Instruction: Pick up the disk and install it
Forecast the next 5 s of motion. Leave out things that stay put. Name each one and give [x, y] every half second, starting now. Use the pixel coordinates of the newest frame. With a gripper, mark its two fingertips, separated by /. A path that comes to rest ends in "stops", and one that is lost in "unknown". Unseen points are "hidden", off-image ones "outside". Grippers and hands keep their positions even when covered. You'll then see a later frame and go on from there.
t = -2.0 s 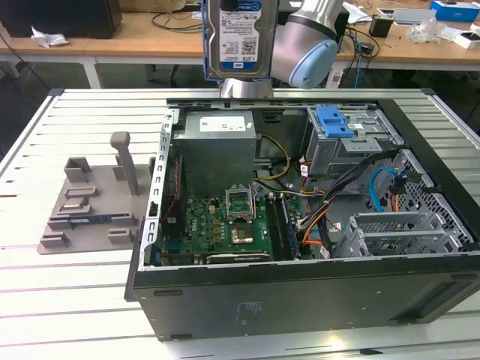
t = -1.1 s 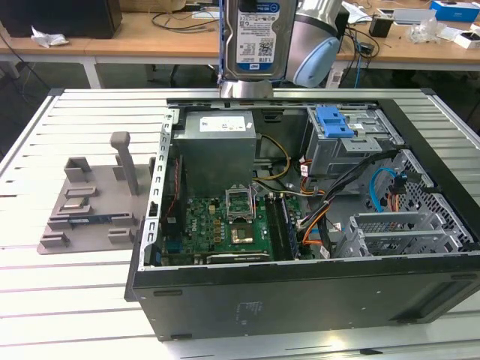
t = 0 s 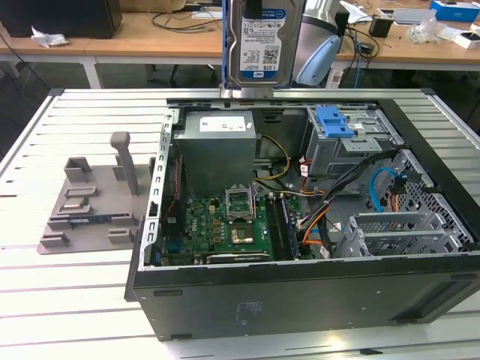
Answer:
hard drive in blue caddy: [263, 38] [265, 42] [268, 45] [271, 48] [274, 51] [277, 55] [283, 63] [289, 70] [294, 77] [297, 83] [300, 87]
black robot gripper: [253, 17]/[252, 10] [256, 21]/[254, 13] [258, 25]/[257, 17] [261, 29]/[259, 21] [264, 32]/[262, 24] [266, 36]/[265, 28] [272, 45]/[270, 36] [277, 54]/[275, 45] [282, 62]/[280, 52] [285, 68]/[283, 58] [288, 73]/[286, 62]

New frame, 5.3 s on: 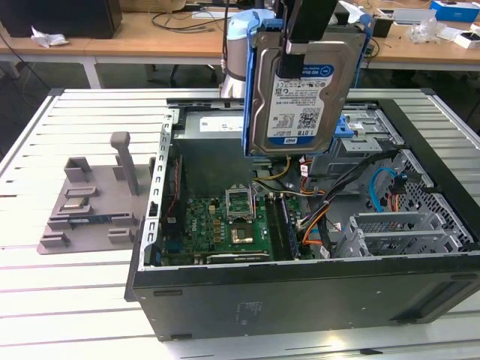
hard drive in blue caddy: [302, 90] [305, 96] [308, 100] [311, 106] [316, 114] [320, 120] [323, 125] [322, 123] [320, 121] [321, 122] [325, 124]
black robot gripper: [289, 76]/[287, 65] [293, 81]/[290, 70] [295, 87]/[293, 75] [299, 93]/[296, 81] [303, 103]/[300, 90] [307, 110]/[304, 97] [309, 115]/[306, 102] [309, 114]/[306, 100] [308, 111]/[305, 99] [308, 112]/[305, 99] [313, 115]/[309, 101]

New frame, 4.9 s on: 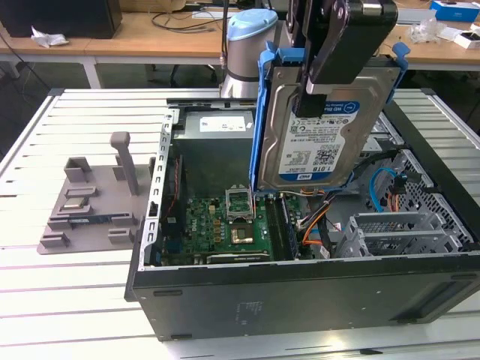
hard drive in blue caddy: [322, 124] [339, 125] [356, 127] [374, 129] [392, 130] [411, 130] [431, 130] [449, 132] [454, 139] [453, 148] [452, 155]
black robot gripper: [309, 114]/[306, 101] [328, 117]/[323, 103] [346, 119]/[341, 106] [365, 122]/[358, 108] [383, 123]/[375, 110] [405, 124]/[395, 111] [427, 124]/[416, 111] [446, 126]/[434, 113] [451, 133]/[439, 120] [451, 144]/[439, 130] [450, 151]/[439, 137]

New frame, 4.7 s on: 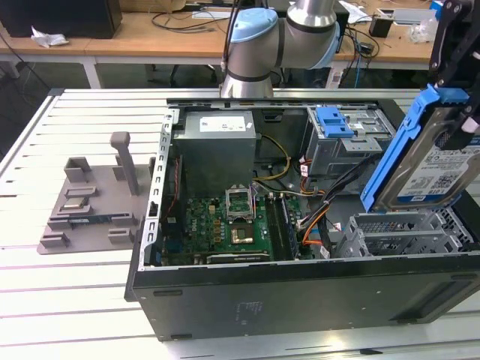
hard drive in blue caddy: [453, 152] [452, 157] [452, 160] [453, 160] [453, 160] [451, 162] [447, 166] [444, 171] [440, 176] [437, 179] [434, 183]
black robot gripper: [451, 148]/[439, 133] [450, 153]/[439, 139] [450, 156]/[439, 142] [451, 156]/[440, 142] [451, 156]/[440, 142] [450, 158]/[439, 144] [446, 164]/[435, 149] [442, 169]/[431, 155] [437, 174]/[428, 160] [434, 178]/[425, 164] [432, 182]/[422, 167]

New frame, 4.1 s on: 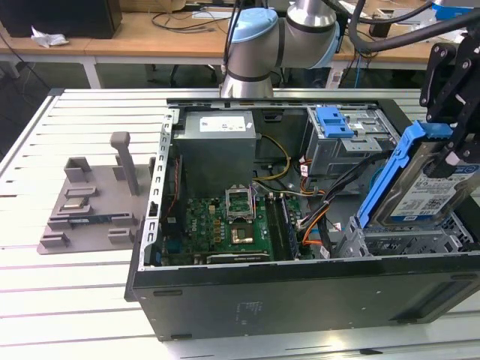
hard drive in blue caddy: [439, 177] [436, 180] [433, 183] [431, 186] [428, 189] [426, 191] [425, 193] [424, 195] [422, 196] [421, 198] [418, 202]
black robot gripper: [437, 175]/[427, 161] [434, 179]/[424, 165] [431, 182]/[422, 168] [429, 186]/[420, 171] [426, 189]/[417, 175] [424, 192]/[416, 177] [423, 193]/[414, 179] [422, 195]/[413, 181] [420, 197]/[412, 183] [419, 200]/[411, 186] [416, 204]/[408, 190]

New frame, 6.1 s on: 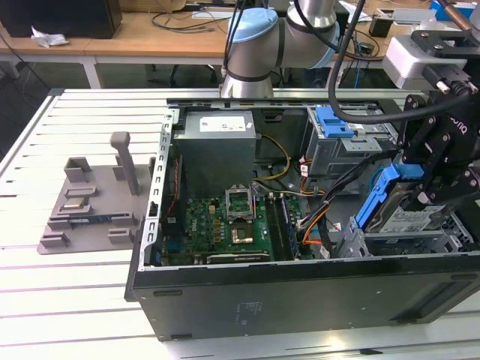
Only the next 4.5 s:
hard drive in blue caddy: [415, 208] [396, 231] [389, 240] stops
black robot gripper: [412, 209]/[404, 195] [413, 210]/[399, 192] [411, 207]/[400, 194] [407, 202]/[404, 198] [407, 202]/[404, 198] [411, 200]/[408, 196] [417, 197]/[414, 193] [422, 195]/[419, 192] stops

